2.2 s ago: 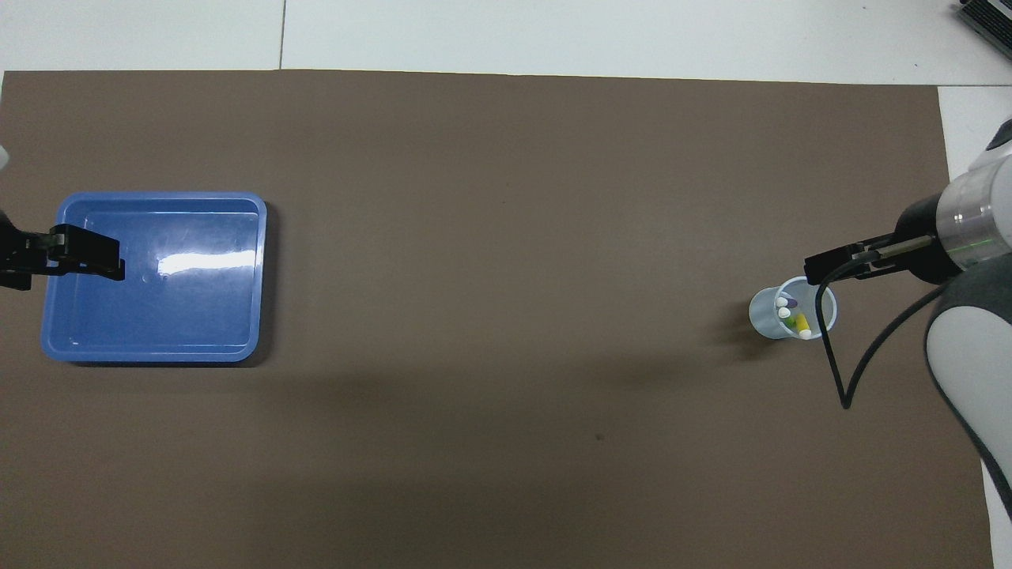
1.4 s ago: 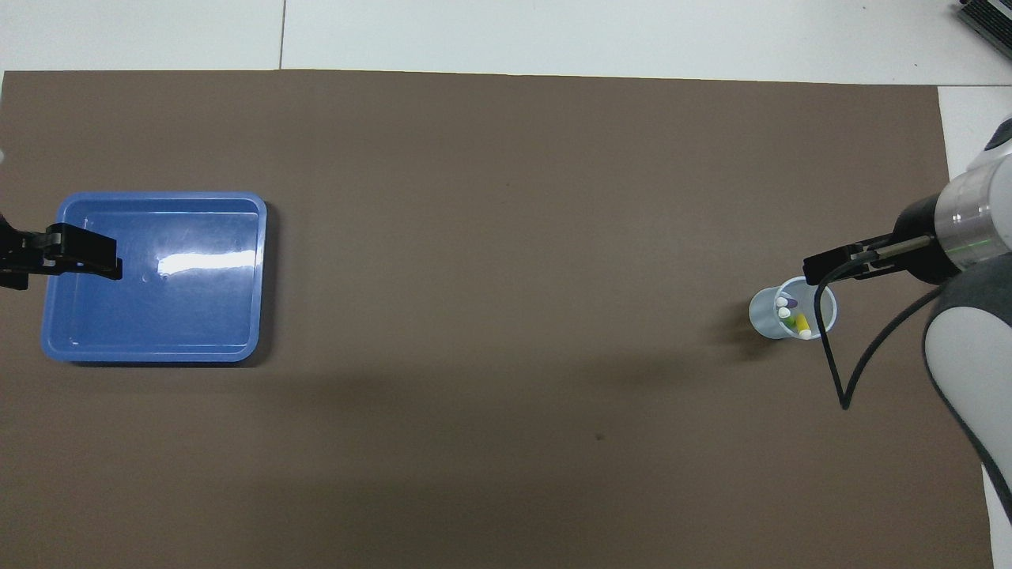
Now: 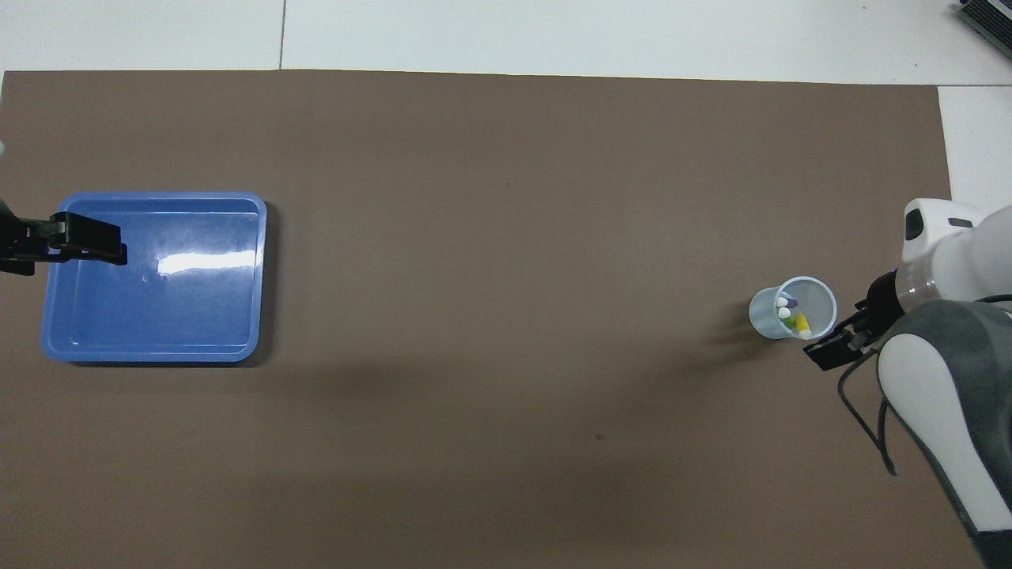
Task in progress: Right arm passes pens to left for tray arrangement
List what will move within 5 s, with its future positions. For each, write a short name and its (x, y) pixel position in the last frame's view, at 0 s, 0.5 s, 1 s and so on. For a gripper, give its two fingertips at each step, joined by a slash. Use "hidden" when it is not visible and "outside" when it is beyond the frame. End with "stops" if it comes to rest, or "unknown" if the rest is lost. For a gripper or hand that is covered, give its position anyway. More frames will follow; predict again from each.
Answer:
yellow pen: (797, 319) (797, 319) (797, 319) (797, 319) (797, 319) (797, 319) (797, 319) (797, 319) (800, 316) (807, 313) (822, 300)
robot's left gripper: (116, 254)/(27, 264) (127, 270)/(42, 280) (136, 271)/(51, 280) (136, 270)/(51, 280) (134, 270)/(49, 280) (138, 270)/(54, 280) (144, 273)/(60, 282) (151, 274)/(67, 282) (151, 274)/(67, 282) (147, 274)/(63, 283) (157, 277)/(75, 285)
robot's right gripper: (860, 311)/(812, 352) (837, 315)/(803, 366) (835, 311)/(809, 365) (832, 313)/(807, 362) (827, 310)/(803, 352) (817, 307)/(794, 344) (811, 313)/(795, 339) (802, 316)/(792, 332) (796, 308)/(790, 318) (816, 293)/(810, 303) (848, 281)/(842, 293)

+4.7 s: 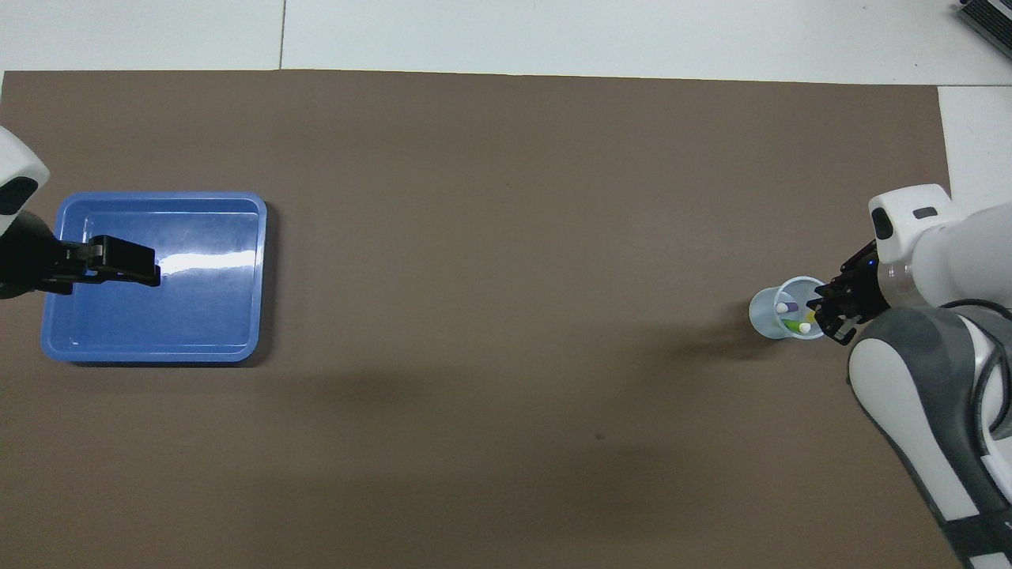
yellow pen: (813, 313) (826, 292) (658, 292) (533, 278) (433, 264) (399, 258) (358, 272) (351, 277) (347, 272) (343, 265) (334, 272)
green pen: (794, 324) (810, 324) (810, 310) hidden (810, 310) stops
robot's left gripper: (150, 275)/(66, 284) (160, 277)/(78, 286) (173, 273)/(95, 290) (221, 252)/(164, 300) (236, 216)/(210, 291) (270, 194)/(267, 275) (296, 206)/(297, 285) (321, 219)/(324, 289) (338, 233)/(341, 274) (343, 248)/(344, 264) (342, 258)/(342, 273)
robot's right gripper: (820, 294)/(814, 305) (828, 270)/(820, 282) (665, 273)/(652, 278) (547, 263)/(533, 261) (460, 255)/(447, 249) (420, 253)/(408, 246) (384, 269)/(372, 263) (378, 274)/(366, 268) (376, 271)/(364, 265) (378, 267)/(365, 261) (383, 273)/(357, 259)

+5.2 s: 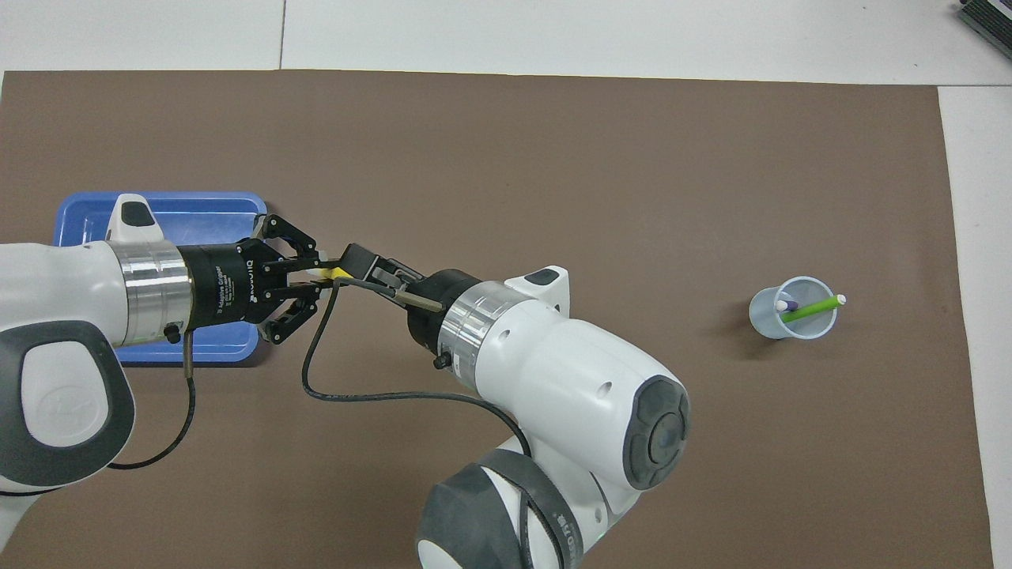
yellow pen: (331, 275) (343, 288) (303, 302) (261, 323) (205, 331) (155, 329) (148, 324) (166, 306) (171, 294) (190, 283) (207, 277)
robot's left gripper: (340, 261)/(341, 276) (340, 272)/(339, 286) (303, 283)/(298, 296) (273, 301)/(265, 311) (217, 311)/(204, 316) (163, 312)/(149, 314) (159, 308)/(146, 309) (178, 291)/(165, 292) (179, 279)/(167, 280) (201, 270)/(190, 270) (214, 264)/(204, 265)
robot's right gripper: (395, 281)/(350, 257) (501, 309)/(437, 285) (659, 317)/(589, 319) (838, 280)/(780, 311) (899, 260)/(862, 312) (868, 268)/(854, 328) (839, 276)/(838, 326) (829, 284)/(832, 329) (830, 291)/(832, 323) (830, 302)/(830, 316) (826, 302)/(826, 313)

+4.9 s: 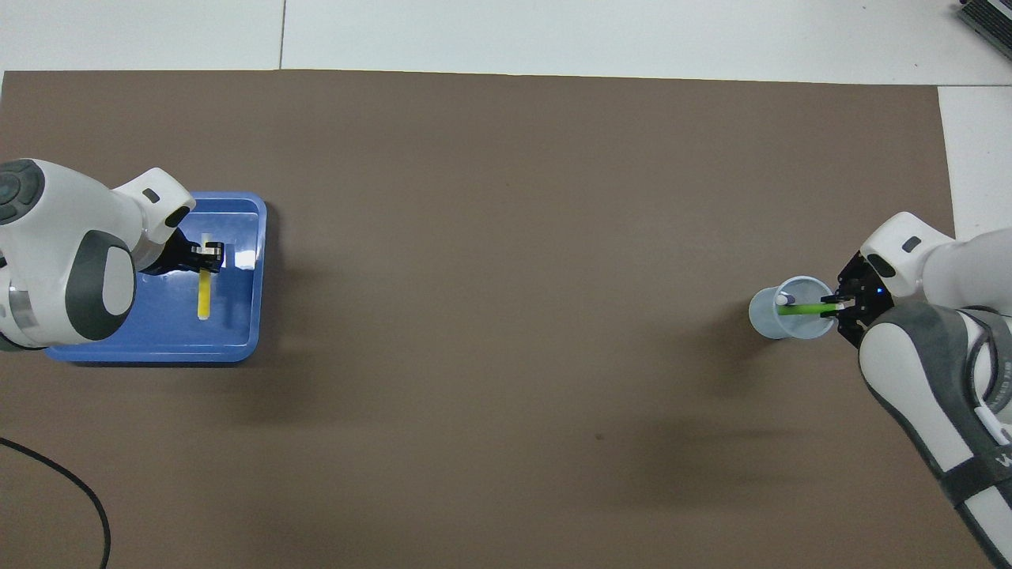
green pen: (810, 308) (816, 302) (817, 302) (737, 307) (640, 303) (552, 296) (497, 300) (465, 310) (445, 304) (438, 300) (432, 297)
robot's left gripper: (213, 265)/(203, 265) (222, 265)/(212, 265) (226, 264)/(202, 265) (232, 255)/(188, 262) (207, 213)/(154, 237) (221, 168)/(185, 225) (276, 151)/(260, 221) (336, 174)/(327, 243) (386, 207)/(379, 274) (403, 236)/(395, 302) (420, 259)/(412, 319)
robot's right gripper: (827, 302)/(827, 314) (846, 291)/(845, 304) (844, 292)/(841, 305) (770, 301)/(763, 311) (664, 303)/(653, 309) (570, 304)/(558, 305) (509, 314)/(495, 312) (493, 323)/(480, 320) (460, 318)/(447, 315) (450, 315)/(437, 312) (450, 313)/(437, 310)

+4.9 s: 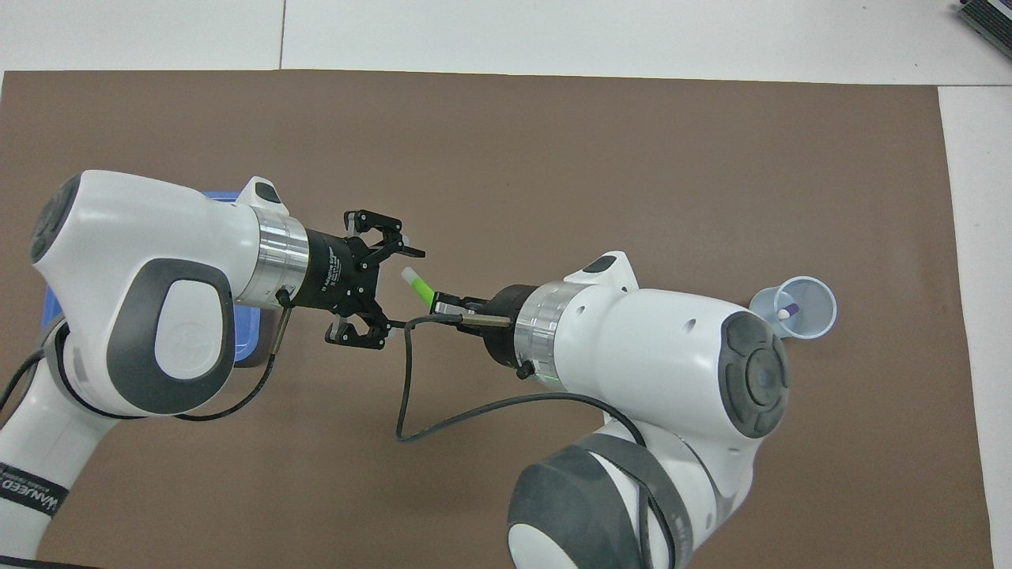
green pen: (432, 297) (432, 297) (432, 298) (431, 300) (422, 300) (363, 307) (259, 316) (159, 318) (120, 305) (139, 288) (159, 286)
robot's left gripper: (417, 255)/(407, 320) (426, 270)/(420, 312) (430, 277)/(425, 308) (431, 293)/(428, 307) (427, 291)/(425, 306) (376, 295)/(371, 308) (261, 322)/(251, 330) (145, 321)/(132, 324) (128, 298)/(115, 299) (151, 282)/(139, 282) (167, 279)/(155, 279)
robot's right gripper: (450, 313)/(437, 310) (450, 313)/(437, 310) (450, 313)/(437, 310) (456, 306)/(443, 302) (463, 311)/(429, 303) (531, 318)/(464, 311) (658, 332)/(590, 348) (767, 303)/(707, 332) (802, 289)/(754, 322) (808, 308)/(774, 327) (794, 326)/(767, 335)

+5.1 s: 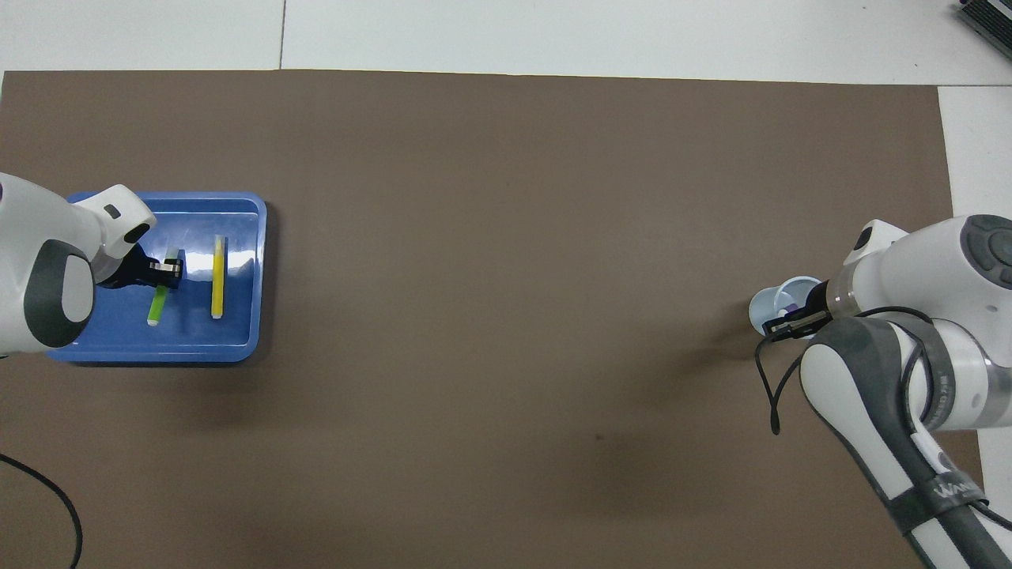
robot's left gripper: (173, 282)/(161, 282) (177, 285)/(161, 284) (189, 286)/(147, 283) (176, 278)/(133, 277) (157, 271)/(110, 274) (168, 262)/(119, 270) (200, 242)/(153, 263) (221, 222)/(185, 260) (264, 206)/(238, 254) (315, 211)/(295, 262) (315, 210)/(295, 270)
robot's right gripper: (793, 327)/(769, 334) (791, 321)/(767, 328) (788, 315)/(764, 322) (798, 315)/(762, 326) (802, 303)/(772, 313) (798, 302)/(770, 311) (791, 301)/(778, 305) (794, 293)/(771, 301) (792, 291)/(768, 300) (793, 293)/(772, 301) (796, 290)/(785, 294)

